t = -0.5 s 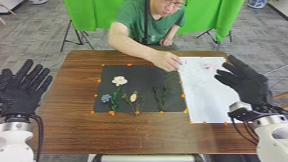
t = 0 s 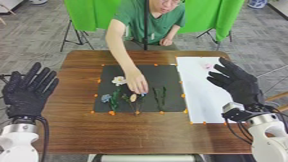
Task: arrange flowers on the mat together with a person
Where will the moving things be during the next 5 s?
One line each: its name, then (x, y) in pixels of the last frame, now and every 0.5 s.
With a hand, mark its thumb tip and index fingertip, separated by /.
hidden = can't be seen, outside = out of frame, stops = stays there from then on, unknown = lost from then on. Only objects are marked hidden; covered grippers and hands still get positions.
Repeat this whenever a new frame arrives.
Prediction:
pale teal flower head: hidden hidden (224, 73) hidden hidden hidden hidden hidden hidden (167, 68) (165, 75)
left robot hand: (16, 72)/(38, 63) (18, 74)/(40, 65) (21, 76)/(42, 67) (26, 79)/(47, 70) (32, 82)/(52, 73) (37, 84)/(57, 76) (39, 85)/(59, 77) stops
right robot hand: (235, 73)/(220, 58) (231, 73)/(223, 58) (228, 73)/(225, 58) (226, 73)/(222, 59) (225, 73)/(219, 61) (224, 73)/(217, 63) (223, 74)/(220, 65) (222, 76)/(224, 67) (202, 74)/(202, 65) (177, 71)/(174, 62) (169, 77)/(165, 68)
human hand on the left: (144, 90)/(146, 93) (140, 62)/(141, 66) (135, 35)/(136, 39) stops

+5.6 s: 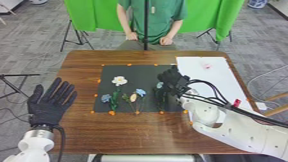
pink flower head: (207, 67) (207, 67) (207, 67) (207, 67) (207, 67) (207, 67) (207, 67) (191, 77) (170, 95) stops
left robot hand: (39, 86)/(59, 78) (41, 85)/(58, 78) (40, 84)/(58, 77) (29, 76)/(48, 70) (17, 73)/(38, 64) (13, 71)/(35, 62) (9, 70)/(31, 60) (7, 69)/(29, 59) (4, 68)/(27, 59) (1, 70)/(23, 59) (0, 72)/(21, 59)
right robot hand: (165, 86)/(159, 78) (165, 89)/(158, 80) (166, 80)/(166, 66) (179, 71)/(174, 57) (222, 68)/(211, 53) (223, 69)/(212, 55) (224, 71)/(213, 57) (224, 73)/(212, 59) (219, 76)/(207, 62) (218, 77)/(205, 63) (216, 77)/(203, 63)
human hand on the left: (135, 35)/(136, 39) (135, 35)/(136, 39) (135, 35)/(136, 39) (135, 35)/(136, 39) (137, 35)/(136, 39) (165, 46)/(165, 50) (193, 58)/(194, 61) (193, 75)/(195, 78) (172, 93)/(174, 96) (173, 30)/(174, 35) (159, 16)/(160, 21)

